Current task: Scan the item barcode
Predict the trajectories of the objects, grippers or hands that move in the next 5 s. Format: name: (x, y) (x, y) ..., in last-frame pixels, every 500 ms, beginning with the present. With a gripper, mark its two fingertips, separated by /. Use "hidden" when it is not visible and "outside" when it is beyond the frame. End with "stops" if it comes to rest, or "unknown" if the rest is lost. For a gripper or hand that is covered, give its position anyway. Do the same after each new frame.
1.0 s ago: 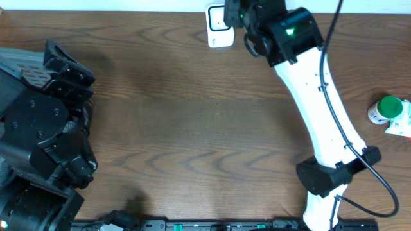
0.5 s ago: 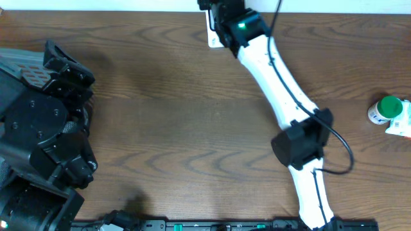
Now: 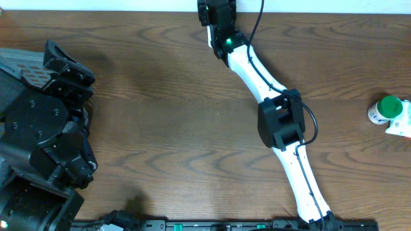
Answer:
robot's right gripper: outside (212, 9)/(232, 7) outside (351, 1)/(376, 0) (404, 72)/outside (409, 105)/outside outside outside outside outside (378, 161)/outside

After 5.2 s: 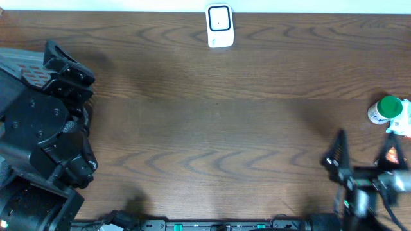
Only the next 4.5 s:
robot's left gripper: (25, 79)/(53, 48) (25, 79)/(53, 48) (25, 79)/(53, 48) (25, 79)/(54, 48) (60, 120)/(88, 97) (92, 131)/(113, 118) (106, 129)/(130, 123) (107, 136)/(130, 129) stops
robot's right gripper: (338, 126)/(381, 127) (317, 122)/(345, 130) (312, 125)/(340, 135) stops

